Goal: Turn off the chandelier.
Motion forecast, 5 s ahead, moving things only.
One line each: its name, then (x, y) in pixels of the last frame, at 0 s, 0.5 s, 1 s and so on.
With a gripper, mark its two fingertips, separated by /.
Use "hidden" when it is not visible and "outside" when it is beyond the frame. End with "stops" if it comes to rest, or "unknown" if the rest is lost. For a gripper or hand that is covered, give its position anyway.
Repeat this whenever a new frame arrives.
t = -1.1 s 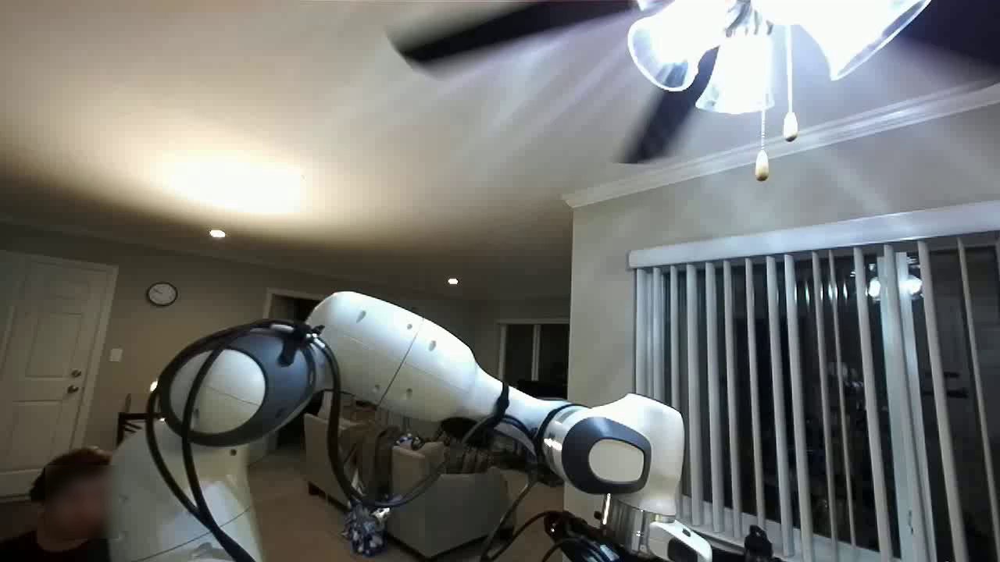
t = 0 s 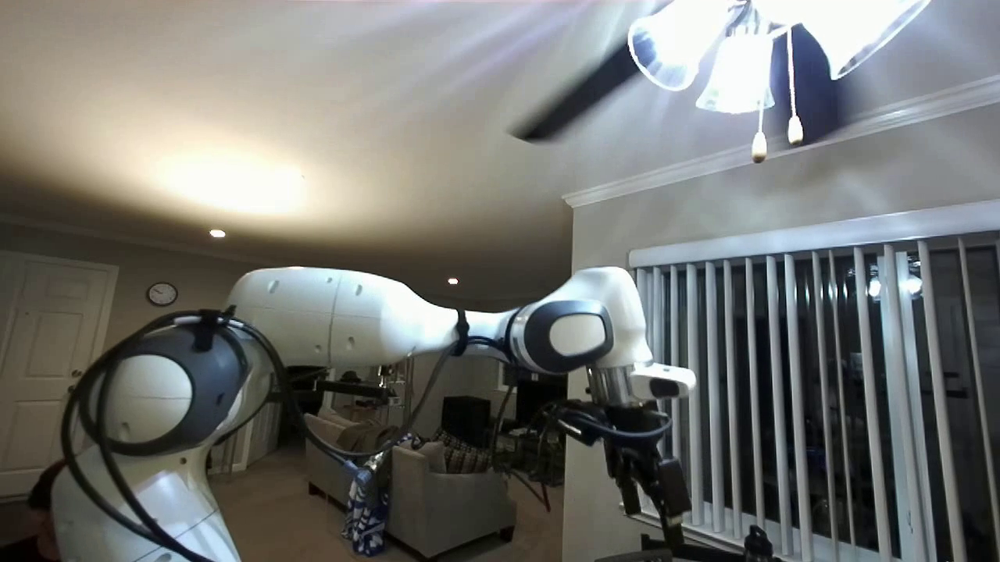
pull chain with wooden knob: (759, 147) (780, 160) (769, 129) (770, 159) (770, 167) (769, 167) (775, 125) (768, 163) (769, 144) (777, 157) (773, 150)
gripper: (672, 547)/(635, 518) (683, 405)/(646, 396) (693, 373)/(656, 368) (704, 335)/(667, 334) (736, 230)/(698, 247) (770, 137)/(732, 169) (798, 141)/(762, 175) (789, 159)/(755, 189) (777, 152)/(745, 182) (783, 147)/(751, 177) (785, 151)/(759, 175)

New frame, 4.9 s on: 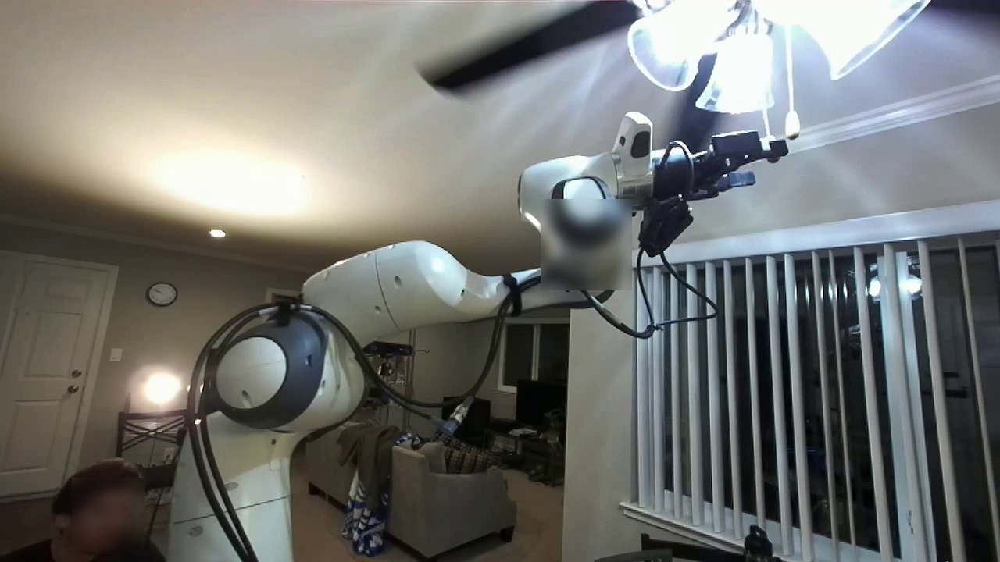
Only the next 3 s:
pull chain with wooden knob: (772, 148) (776, 153) (770, 158) (779, 158) (778, 154) (761, 144) (744, 134)
gripper: (786, 150)/(755, 177) (781, 159)/(767, 172) (778, 163)/(771, 169) (794, 165)/(787, 171) (784, 166)/(777, 172) (796, 170)/(775, 185) (805, 164)/(770, 191)

